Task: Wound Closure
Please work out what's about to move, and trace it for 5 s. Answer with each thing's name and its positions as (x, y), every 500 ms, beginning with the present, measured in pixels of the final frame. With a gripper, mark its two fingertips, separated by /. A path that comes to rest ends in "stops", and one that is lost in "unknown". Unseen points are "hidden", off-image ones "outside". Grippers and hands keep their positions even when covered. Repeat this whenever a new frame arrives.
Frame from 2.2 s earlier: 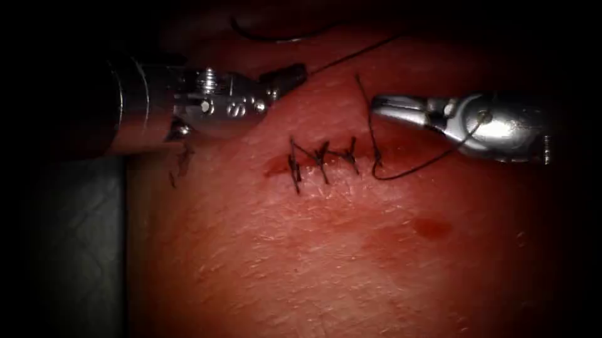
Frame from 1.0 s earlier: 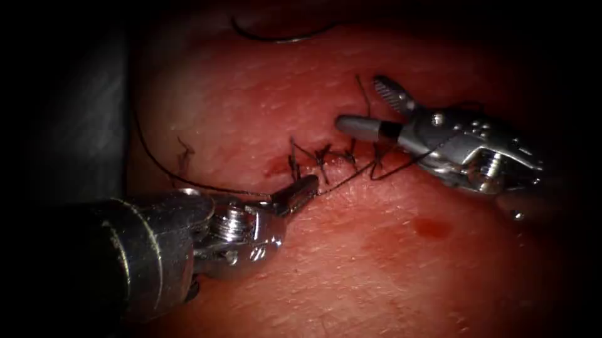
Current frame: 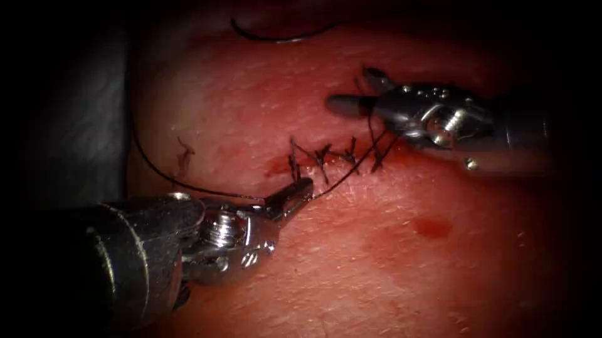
long black suture thread: (262, 198) (256, 175) (279, 86) (308, 57) (321, 62) (334, 68) (334, 68) (341, 69) (380, 73) (388, 74) (392, 75)
short black suture tail: (361, 92) (362, 95) (374, 103) (385, 126) (382, 149) (378, 171) (372, 176) (374, 183) (397, 201) stops
left gripper: (309, 180)/(312, 192) (292, 158)/(295, 169) (253, 79)/(256, 89) outside outside outside outside outside outside outside outside
right gripper: (327, 102)/(365, 70) (334, 89)/(340, 82) (351, 95)/(358, 87) (369, 121)/(376, 112) (368, 148)/(376, 139) (368, 175)/(375, 166) (361, 179)/(369, 171) (358, 189)/(372, 173) (363, 218)/(402, 170) (378, 198)/(416, 150) (384, 176)/(421, 129)

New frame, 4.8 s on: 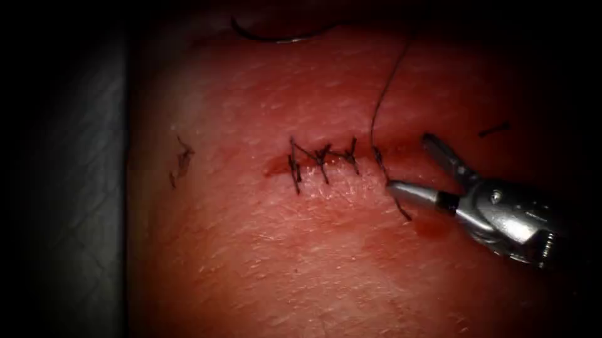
long black suture thread: (392, 75) (392, 75) (392, 73) (392, 70) (390, 68) hidden hidden hidden (306, 274) (227, 281) (161, 273)
left gripper: outside outside outside outside outside outside outside outside (248, 187)/(249, 248) (245, 151)/(240, 254) (271, 134)/(264, 256)
right gripper: (388, 186)/(425, 138) (378, 161)/(415, 115) (360, 140)/(397, 97) (332, 125)/(369, 86) (315, 118)/(345, 86) (333, 129)/(343, 113) (384, 141)/(416, 95) (432, 164)/(460, 120) (480, 188)/(503, 145) (499, 180)/(516, 137) (513, 169)/(525, 126)

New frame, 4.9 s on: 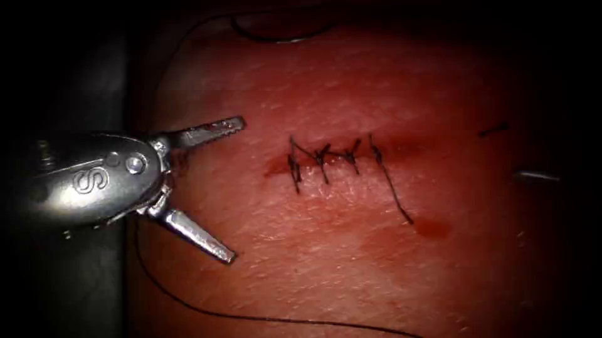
long black suture thread: (165, 286) (145, 220) (141, 205) (140, 203) (141, 196) stops
short black suture tail: (402, 207) (402, 207) (402, 207) (402, 207) (399, 204) (392, 190) (388, 185) (391, 190) (392, 192) (390, 194) (389, 197)
left gripper: (243, 122)/(233, 258) (383, 183)/(387, 247) (414, 197)/(420, 243) (418, 199)/(423, 240) (417, 194)/(419, 216) (407, 179)/(408, 189) (403, 175)/(404, 185) (405, 181)/(407, 190) (407, 183)/(409, 192) (405, 186)/(406, 196) (404, 190)/(405, 200)
right gripper: (515, 175)/(527, 131) (507, 147)/(519, 106) (498, 149)/(514, 104) (488, 159)/(510, 107) (478, 170)/(499, 115) (440, 185)/(454, 125) (390, 193)/(395, 131) (347, 193)/(348, 132) (331, 191)/(330, 130) (329, 189)/(330, 128) (324, 177)/(326, 142)

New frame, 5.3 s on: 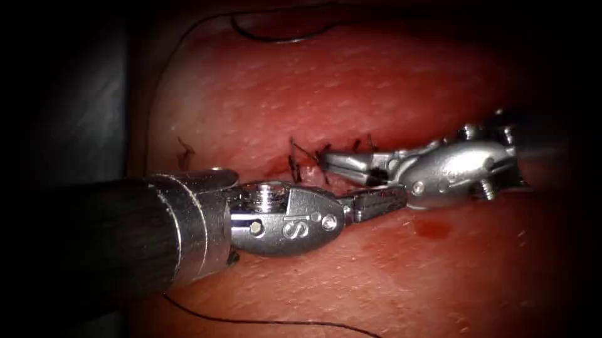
short black suture tail: (389, 198) (356, 203) (262, 190) (227, 164) (224, 174) (230, 190) (235, 206) (241, 222) stops
left gripper: (404, 191)/(405, 201) (370, 197)/(371, 208) (276, 185)/(277, 195) (222, 164)/(236, 208) (215, 178)/(232, 235) (215, 166)/(229, 238) (214, 153)/(226, 242) (214, 141)/(223, 246) (244, 80)/(251, 146) (266, 31)/(270, 66) (256, 26)/(258, 64)
right gripper: (320, 164)/(321, 156) (341, 178)/(346, 161) (402, 194)/(420, 132) (401, 201)/(419, 140) (404, 210)/(421, 149) (402, 211)/(421, 149) (401, 212)/(421, 149) (400, 213)/(421, 149) (397, 214)/(419, 150) (395, 215)/(416, 151) (393, 219)/(414, 156)

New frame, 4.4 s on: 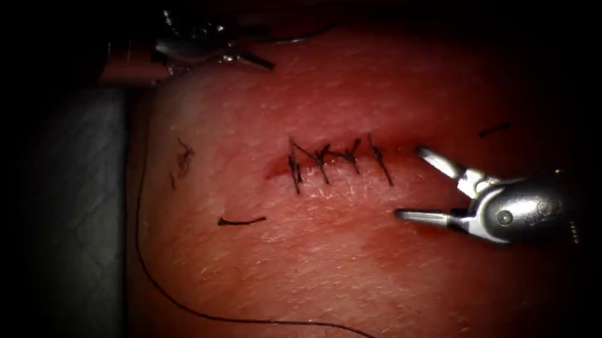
curved suture needle: (280, 38) (278, 37) (275, 37) (264, 40) (293, 74) (323, 109) (352, 143) (371, 144) (390, 145) (409, 146) (394, 156)
long black suture thread: (140, 192) (142, 187) (142, 183) (134, 183) (140, 163) (145, 142) (150, 122) (185, 126) (219, 130) (254, 133) (270, 150)
left gripper: (268, 32)/(273, 67) (258, 27)/(260, 64) (249, 25)/(250, 60) (247, 39)/(247, 48) (272, 81)/(273, 90) (296, 122)/(299, 133) (321, 163)/(325, 176) (324, 150)/(335, 206) (327, 136)/(344, 236) (330, 123)/(353, 266) (343, 127)/(348, 244)
right gripper: (395, 214)/(417, 150) (393, 218)/(415, 155) (391, 223)/(413, 160) (391, 230)/(412, 166) (385, 191)/(409, 138) (379, 152)/(407, 109) (373, 114)/(404, 81) (383, 126)/(405, 98) (393, 139)/(405, 115) (403, 151)/(405, 132) (392, 163)/(393, 143)

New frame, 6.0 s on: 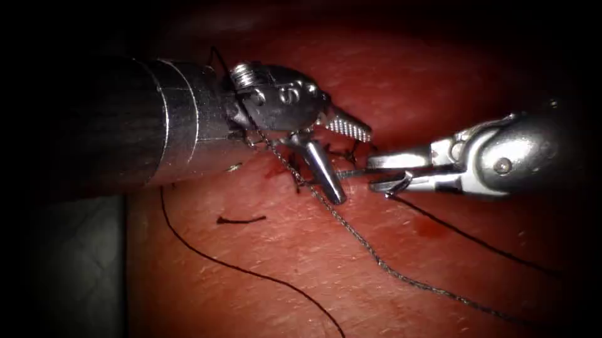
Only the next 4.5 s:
curved suture needle: (365, 176) (353, 186) (353, 185) (393, 164) (392, 158) (388, 152) (386, 150) (398, 147) (415, 124) (431, 100)
long black suture thread: (301, 183) (301, 178) (301, 178) (299, 177) (297, 154) (295, 144) (289, 137) (284, 128) (268, 108) (252, 88)
left gripper: (368, 135)/(340, 200) (360, 164)/(348, 197) (357, 184)/(351, 196) (378, 163)/(374, 175) (377, 156)/(374, 167) (375, 151)/(372, 162) (376, 149)/(376, 175) (375, 131)/(384, 211) (406, 155)/(411, 203) (437, 180)/(438, 195)
right gripper: (371, 187)/(368, 163) (358, 195)/(357, 173) (360, 195)/(357, 173) (371, 204)/(380, 126) (370, 170)/(401, 96) (363, 156)/(396, 90) (375, 135)/(388, 109) (388, 125)/(398, 102) (404, 105)/(411, 83) (421, 86)/(424, 63)

